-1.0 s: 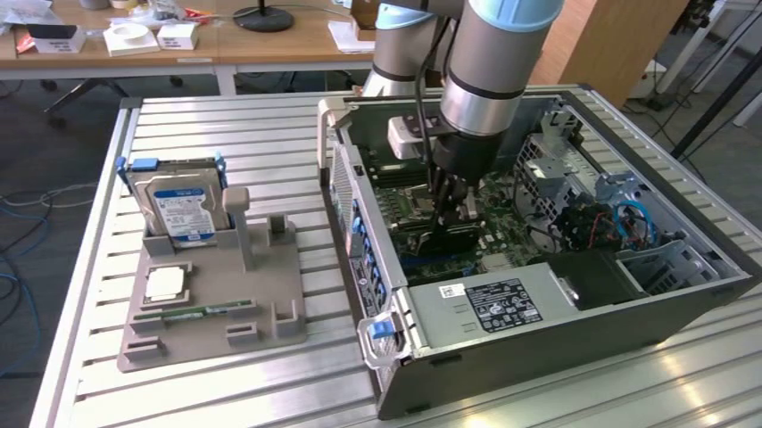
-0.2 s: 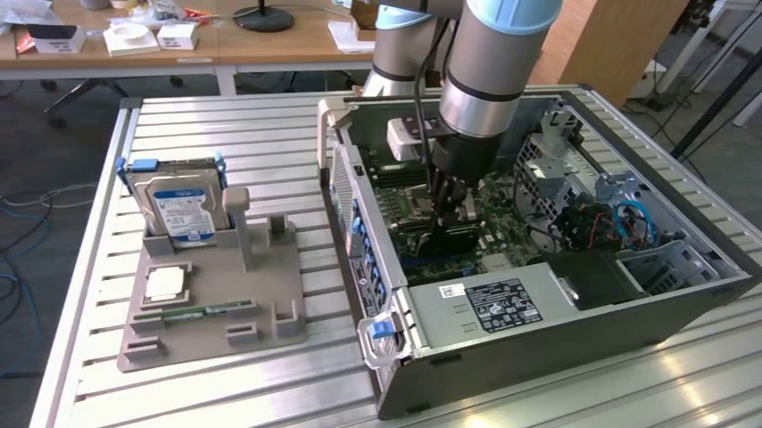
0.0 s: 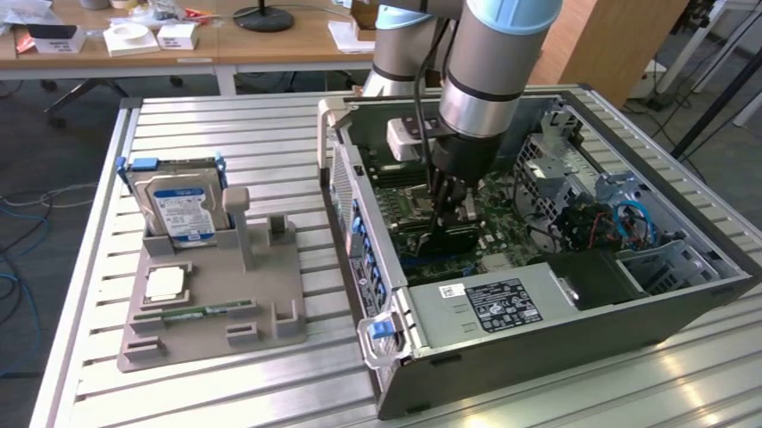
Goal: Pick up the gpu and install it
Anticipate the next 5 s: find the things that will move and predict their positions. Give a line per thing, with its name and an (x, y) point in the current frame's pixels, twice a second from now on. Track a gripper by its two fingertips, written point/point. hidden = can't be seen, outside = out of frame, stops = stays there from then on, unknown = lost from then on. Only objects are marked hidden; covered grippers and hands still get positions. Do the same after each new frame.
gripper: (436, 229)/(436, 229) (436, 229)/(436, 230) (435, 230)/(435, 230) (435, 231)/(435, 231) (435, 231)/(435, 231) (435, 231)/(435, 231) (435, 231)/(435, 231) (436, 229)/(436, 229) (438, 223)/(438, 223) (440, 217)/(440, 217) (442, 210)/(442, 210)

